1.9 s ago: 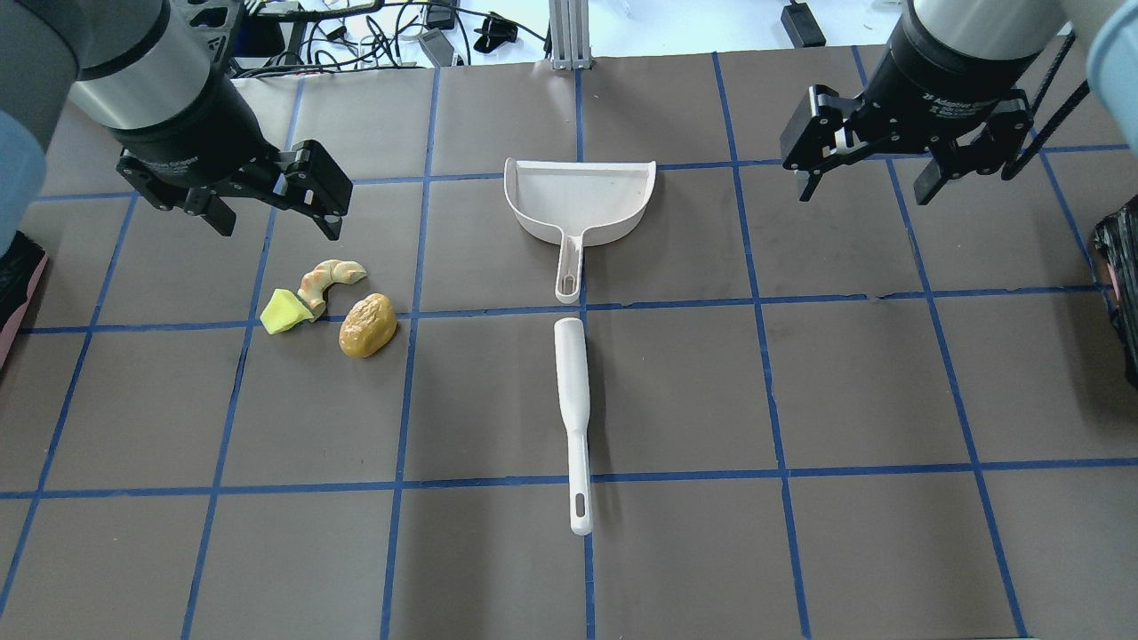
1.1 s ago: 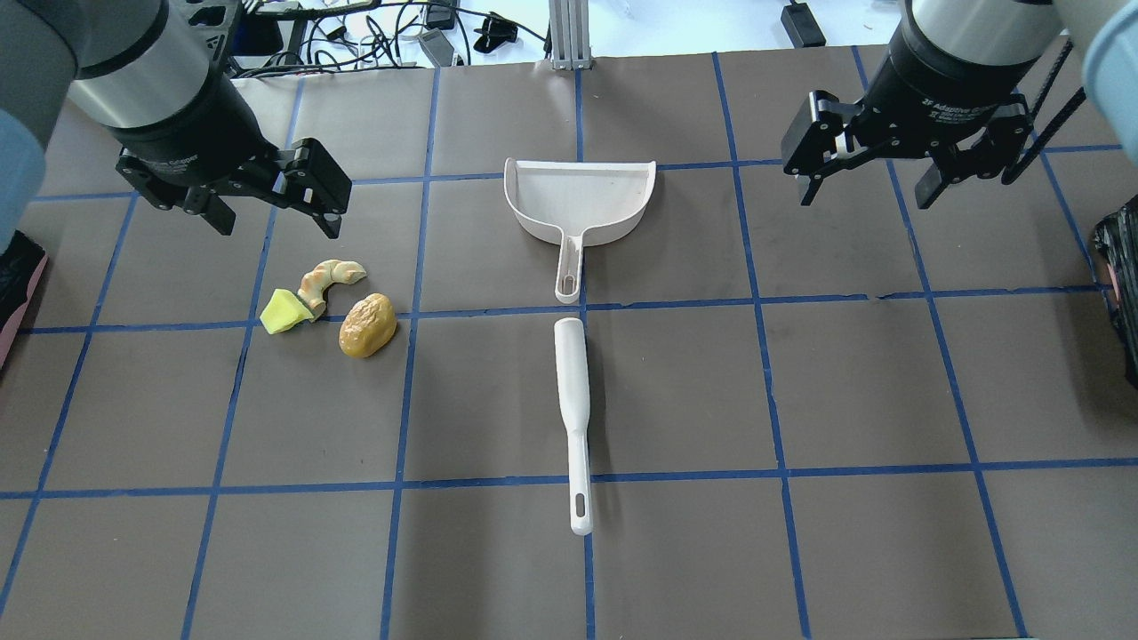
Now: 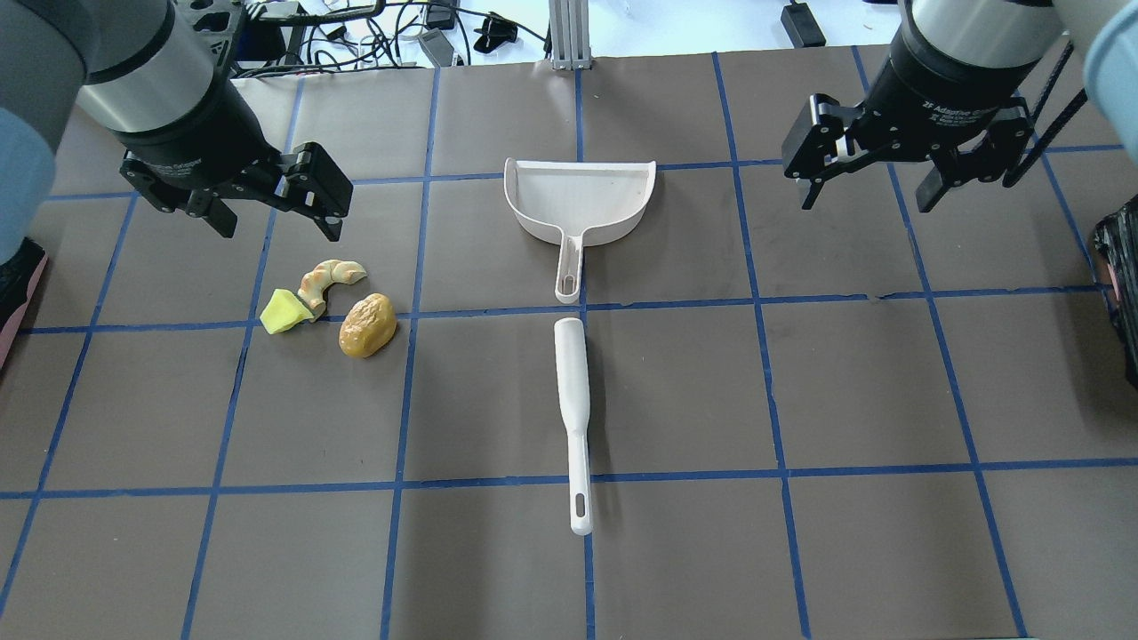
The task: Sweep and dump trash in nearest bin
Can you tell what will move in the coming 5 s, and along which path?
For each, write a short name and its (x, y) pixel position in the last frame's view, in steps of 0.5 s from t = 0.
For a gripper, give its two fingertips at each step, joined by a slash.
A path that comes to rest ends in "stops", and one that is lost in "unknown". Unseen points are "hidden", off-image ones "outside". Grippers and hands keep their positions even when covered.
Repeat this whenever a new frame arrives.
white dustpan: (578, 210) (578, 210) (578, 210) (578, 210) (578, 210) (578, 210) (578, 210) (578, 210) (588, 211) (592, 209) (547, 189)
robot's left gripper: (239, 230)/(336, 232) (240, 230)/(336, 232) (263, 218)/(354, 215) (329, 197)/(410, 191) (420, 181)/(495, 179) (489, 192)/(557, 191) (521, 235)/(584, 234) (542, 257)/(599, 256) (557, 277)/(595, 278) (562, 280)/(585, 281) (501, 251)/(525, 255)
robot's right gripper: (809, 200)/(917, 204) (810, 198)/(918, 202) (813, 190)/(923, 194) (805, 194)/(913, 199) (772, 218)/(875, 222) (708, 313)/(802, 312) (630, 411)/(710, 410) (570, 460)/(640, 458) (559, 480)/(621, 476) (577, 482)/(605, 480) (579, 477)/(600, 478)

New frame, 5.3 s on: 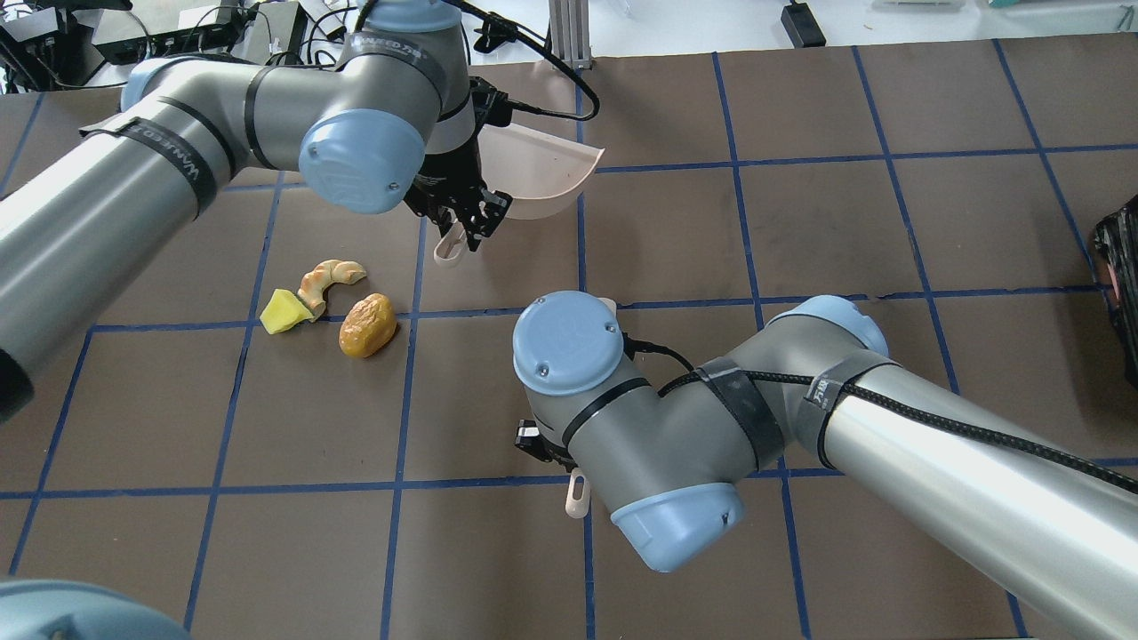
white dustpan: (517, 176) (435, 168) (324, 173) (209, 216) (137, 256) (149, 274) (162, 291) (174, 295) (185, 297) (195, 296) (201, 292)
white hand brush: (590, 404) (591, 386) (576, 371) (509, 357) (459, 356) (427, 357) (395, 359) (364, 348) (335, 335) (298, 327) (255, 330)
golden oval bread roll: (368, 325) (368, 325) (368, 325) (368, 325) hidden hidden hidden hidden hidden hidden (203, 325)
robot's left gripper: (449, 238)/(473, 245) (353, 220)/(373, 233) (197, 215)/(209, 232) (53, 236)/(54, 257) outside (9, 262)/(0, 283) (45, 267)/(36, 287) (60, 273)/(53, 293) (73, 283)/(67, 303) (86, 290)/(80, 309) (85, 289)/(80, 308)
robot's right gripper: (575, 464)/(596, 468) (562, 440)/(582, 449) (533, 420)/(550, 432) (460, 401)/(475, 414) (408, 393)/(422, 406) (380, 403)/(394, 414) (351, 395)/(365, 405) (327, 390)/(343, 398) (299, 384)/(318, 388) (280, 380)/(300, 382) (243, 392)/(265, 391)

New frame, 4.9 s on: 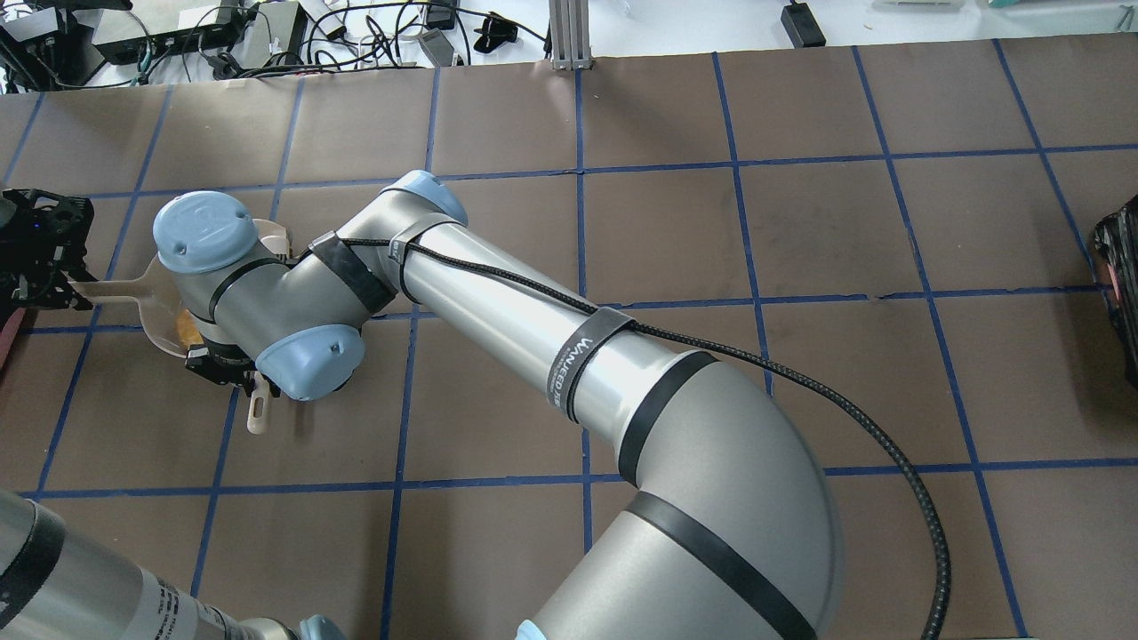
white dustpan: (201, 292) (201, 292) (201, 292) (201, 292) (201, 292) (200, 291) (198, 290) (174, 273) (113, 260) hidden hidden
white hand brush: (265, 327) (233, 333) (218, 326) (269, 312) (260, 312) (255, 312) (270, 308) (340, 313) (462, 343) (512, 363) (558, 381)
yellow-green sponge piece: hidden hidden hidden hidden hidden hidden (194, 270) (171, 250) (113, 239) hidden hidden
curved croissant piece: hidden hidden hidden hidden hidden hidden hidden (208, 252) (154, 239) hidden hidden
golden oval bread roll: (203, 325) hidden hidden (190, 324) (189, 322) (188, 320) (187, 320) (165, 305) (108, 297) hidden hidden
robot's left gripper: (86, 290)/(81, 309) (84, 288)/(79, 308) (84, 288)/(79, 307) (84, 288)/(79, 307) (84, 287)/(78, 307) (83, 287)/(78, 306) (81, 285)/(76, 305) (51, 266)/(47, 287) outside outside outside
robot's right gripper: (255, 388)/(276, 388) (212, 397)/(235, 398) (177, 381)/(200, 386) (234, 366)/(254, 374) (242, 368)/(261, 374) (229, 373)/(250, 375) (254, 369)/(274, 370) (325, 376)/(345, 377) (447, 402)/(468, 404) (535, 434)/(556, 437) (559, 449)/(580, 452)

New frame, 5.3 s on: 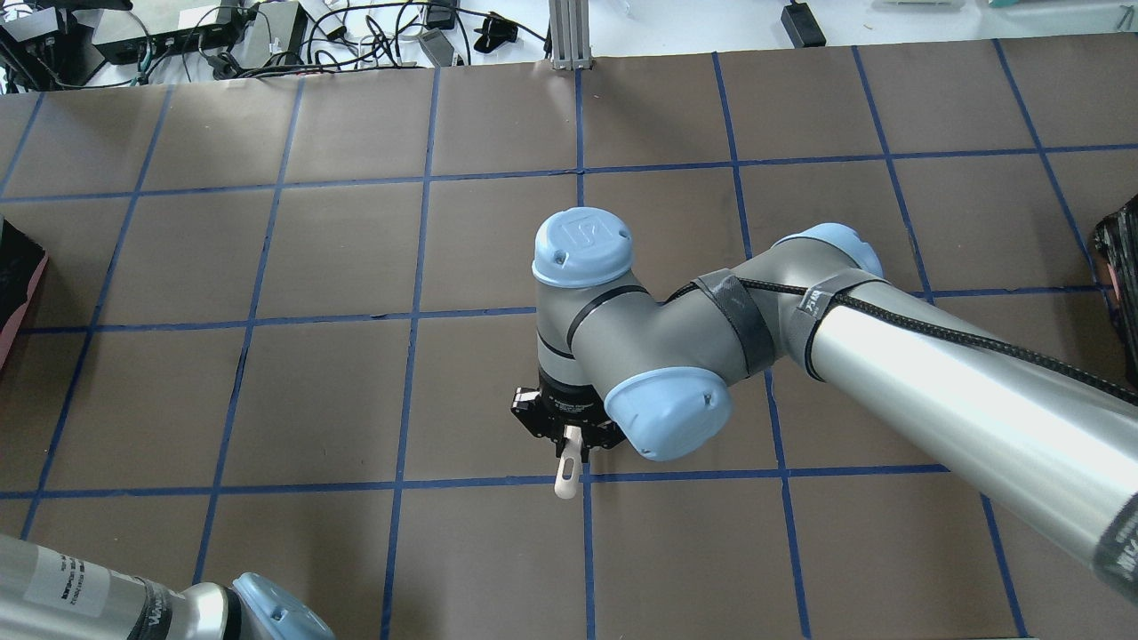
white dustpan: hidden hidden hidden hidden hidden hidden hidden (2, 158) (31, 62) (122, 42) (264, 43)
robot's left gripper: outside outside outside outside outside outside outside outside outside outside (152, 103)/(178, 109)
robot's right gripper: (564, 450)/(584, 454) (566, 453)/(586, 456) (571, 455)/(592, 459) (562, 445)/(609, 453) (536, 370)/(595, 379) (522, 299)/(593, 306) (680, 265)/(750, 264) (800, 290)/(858, 286) (797, 219)/(888, 217) (802, 150)/(909, 149) (795, 148)/(902, 149)

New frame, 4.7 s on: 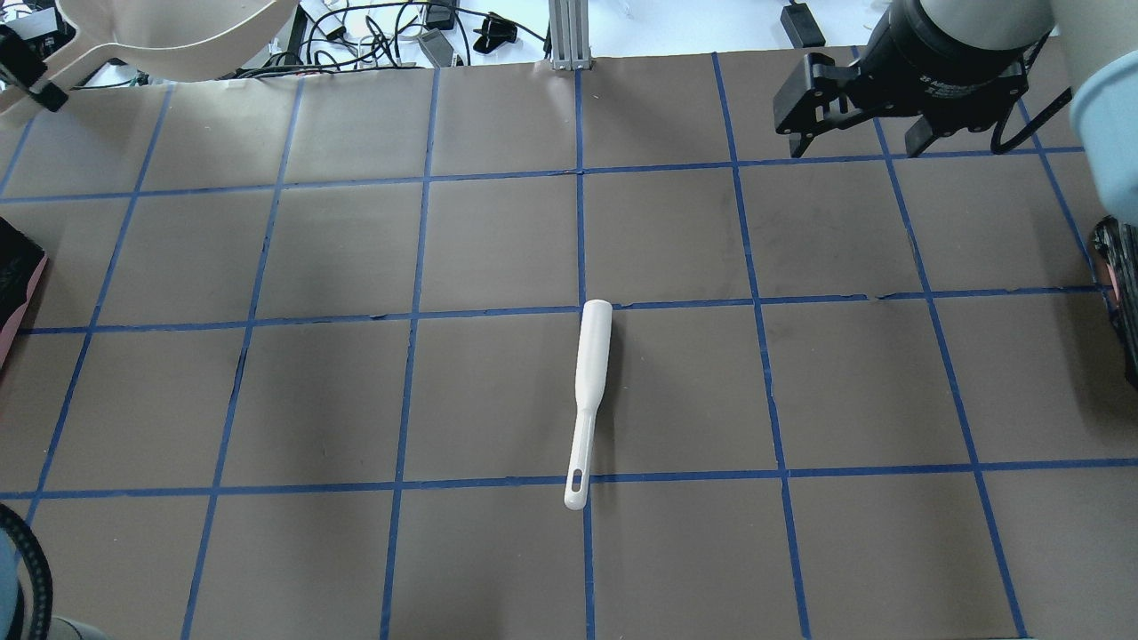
white dustpan: (164, 36) (338, 56) (489, 115) (542, 135) (559, 158) (573, 178) (579, 203) stops
robot's left gripper: (31, 95)/(54, 105) (244, 123)/(270, 127) (415, 189)/(443, 192) (510, 206)/(536, 207) (529, 218)/(553, 217) (546, 236)/(570, 236) (559, 262)/(583, 261) (560, 259)/(584, 259) (561, 261)/(585, 261) (557, 257)/(592, 256) (538, 243)/(604, 238)

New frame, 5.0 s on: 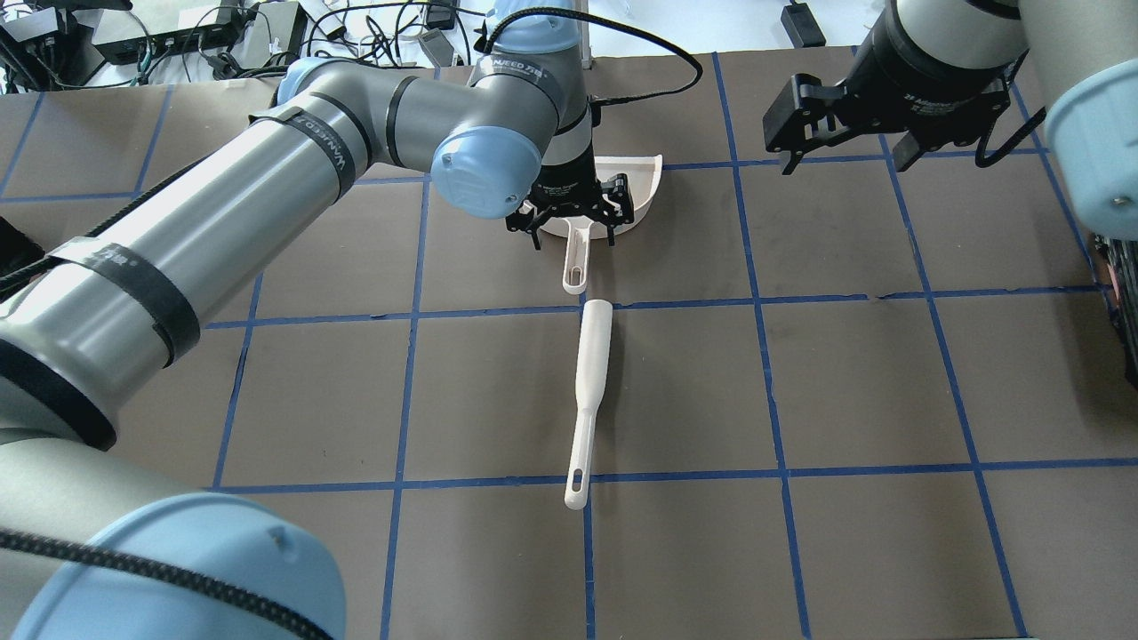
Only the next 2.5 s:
robot's left gripper: (538, 243)/(604, 239) (477, 210)/(550, 202) (379, 200)/(461, 194) (306, 207)/(399, 205) (286, 201)/(383, 200) (283, 208)/(379, 204)

